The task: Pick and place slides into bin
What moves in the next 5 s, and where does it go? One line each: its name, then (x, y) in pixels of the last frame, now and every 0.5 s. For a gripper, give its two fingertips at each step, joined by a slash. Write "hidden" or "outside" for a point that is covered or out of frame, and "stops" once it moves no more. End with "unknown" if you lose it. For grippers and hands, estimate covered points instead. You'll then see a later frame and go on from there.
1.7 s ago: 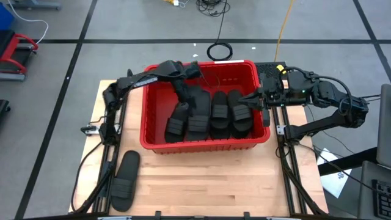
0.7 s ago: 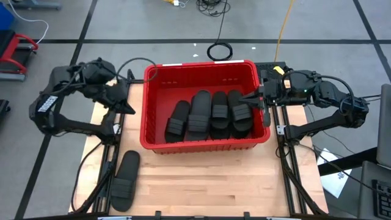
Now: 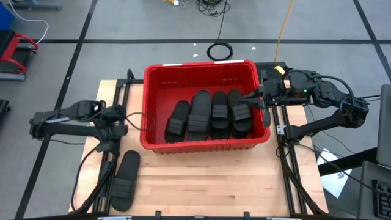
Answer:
black slide sandal: (125, 181) (125, 181) (125, 181) (125, 181) (125, 181) (125, 181) (125, 181) (124, 183) (122, 182) (123, 165) (126, 127)
robot's left gripper: (118, 157)/(118, 157) (119, 164)/(119, 165) (125, 172)/(125, 172) (125, 179)/(124, 181) (118, 180)/(114, 186) (116, 185)/(113, 190) (123, 187)/(120, 192) (121, 193)/(118, 196) (116, 195)/(116, 195) (117, 182)/(117, 182) (123, 144)/(123, 144)
robot's right gripper: (239, 100)/(239, 100) (243, 100)/(243, 100) (253, 115)/(253, 115) (248, 117)/(248, 117) stops

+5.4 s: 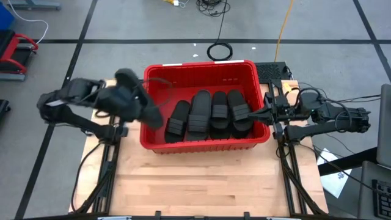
black slide sandal: (139, 99) (162, 100) (170, 107) (174, 115) (176, 119) (177, 121) stops
robot's left gripper: (144, 119)/(144, 119) (165, 107)/(165, 107) (166, 122)/(166, 122) (172, 130)/(172, 130) (177, 130)/(177, 130) (179, 131)/(179, 131) (181, 132)/(180, 132) (180, 131)/(179, 133) (181, 120)/(178, 125) (179, 116)/(176, 122) (169, 127)/(168, 127)

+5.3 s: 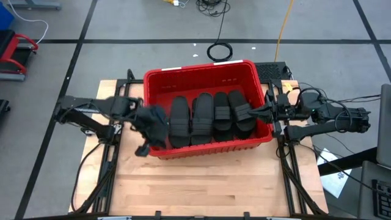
robot's left gripper: (165, 148)/(165, 148) (164, 159)/(164, 159) (160, 158)/(160, 158) (157, 151)/(157, 151) (158, 131)/(158, 131) (148, 115)/(148, 115) (139, 113)/(139, 113) (132, 114)/(132, 114) (129, 112)/(129, 112) stops
robot's right gripper: (249, 112)/(249, 112) (249, 112)/(249, 112) (251, 115)/(251, 115) (252, 114)/(252, 114) (264, 108)/(264, 108) (276, 110)/(276, 110) (283, 109)/(283, 109) (276, 111)/(276, 111) (274, 114)/(274, 114) (265, 119)/(265, 119) (267, 126)/(267, 126)

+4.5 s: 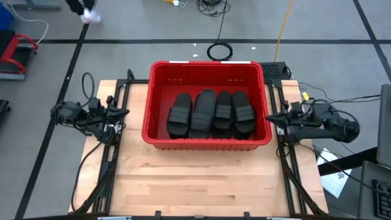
robot's left gripper: (130, 112)/(130, 112) (130, 112)/(130, 112) (130, 109)/(130, 109) (130, 108)/(130, 108) (131, 109)/(131, 109) (130, 112)/(130, 112) (135, 119)/(135, 119) (134, 116)/(134, 116) (144, 131)/(144, 131) (151, 118)/(151, 118) (151, 116)/(151, 116)
robot's right gripper: (265, 119)/(265, 119) (267, 126)/(267, 126) (260, 132)/(260, 132) (264, 135)/(264, 135) (265, 134)/(265, 134) (260, 130)/(260, 130) (260, 128)/(260, 128) (261, 120)/(261, 120) (260, 117)/(260, 117) (258, 116)/(258, 116) (255, 122)/(255, 122)

